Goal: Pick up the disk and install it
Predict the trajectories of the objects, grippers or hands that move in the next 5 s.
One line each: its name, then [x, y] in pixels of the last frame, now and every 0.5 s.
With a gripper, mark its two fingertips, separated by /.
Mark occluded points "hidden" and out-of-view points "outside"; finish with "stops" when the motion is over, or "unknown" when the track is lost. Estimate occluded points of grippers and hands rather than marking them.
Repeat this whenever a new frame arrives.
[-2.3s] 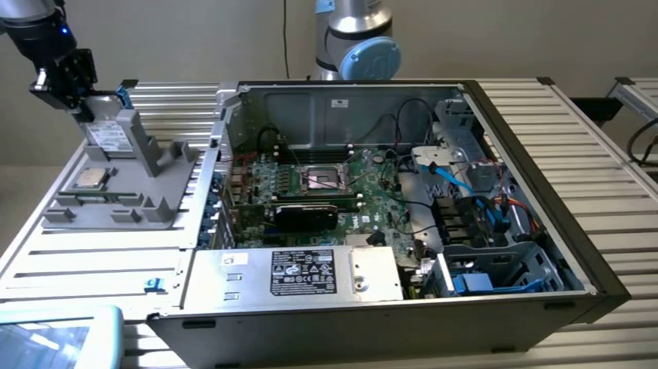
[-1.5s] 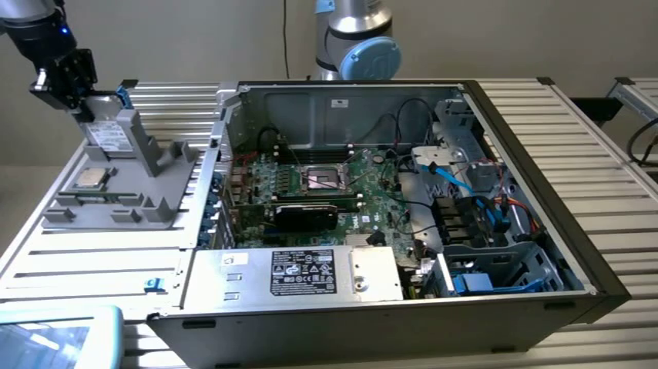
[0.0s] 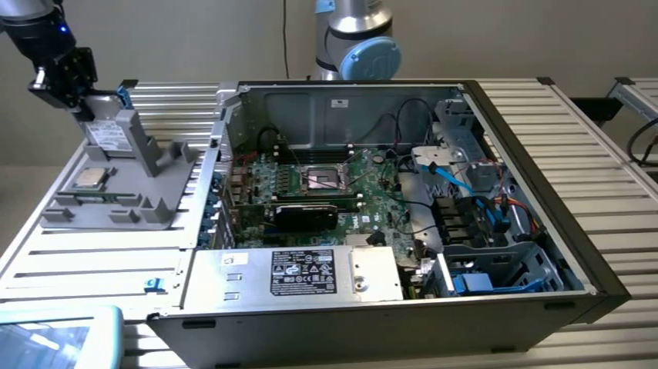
hard disk in blue caddy: [112, 125] [110, 122] [109, 120] [106, 114] [99, 103] [92, 91] [85, 79] [82, 67] [82, 56] [83, 45] [86, 42]
gripper: [97, 115]/[90, 125] [97, 115]/[89, 125] [94, 111]/[87, 121] [90, 105]/[83, 114] [84, 94]/[76, 103] [77, 83]/[69, 92] [71, 71]/[62, 80] [64, 58]/[55, 67] [61, 45]/[51, 54] [65, 34]/[54, 42] [66, 25]/[56, 33]

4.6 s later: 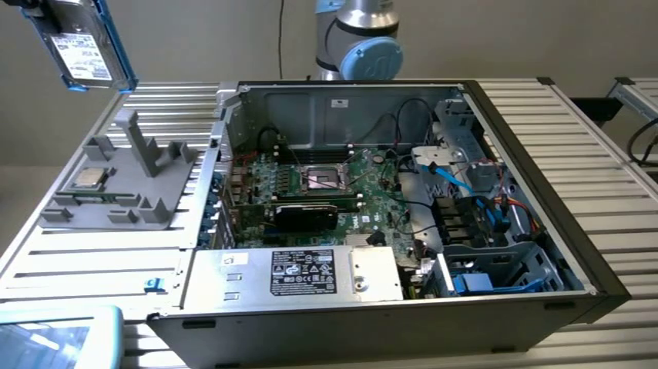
hard disk in blue caddy: [83, 43] [86, 42] [90, 41] [93, 40] [99, 38] [108, 32] [118, 27] [130, 23] [142, 22] [150, 23] [159, 25]
gripper: [66, 31]/[55, 40] [66, 24]/[55, 32] [64, 25]/[53, 33] [69, 27]/[58, 35] [78, 25]/[67, 34] [89, 19]/[79, 28] [98, 11]/[88, 19] [108, 2]/[98, 11] [120, 1]/[110, 10] [128, 2]/[119, 11] [136, 3]/[127, 12]

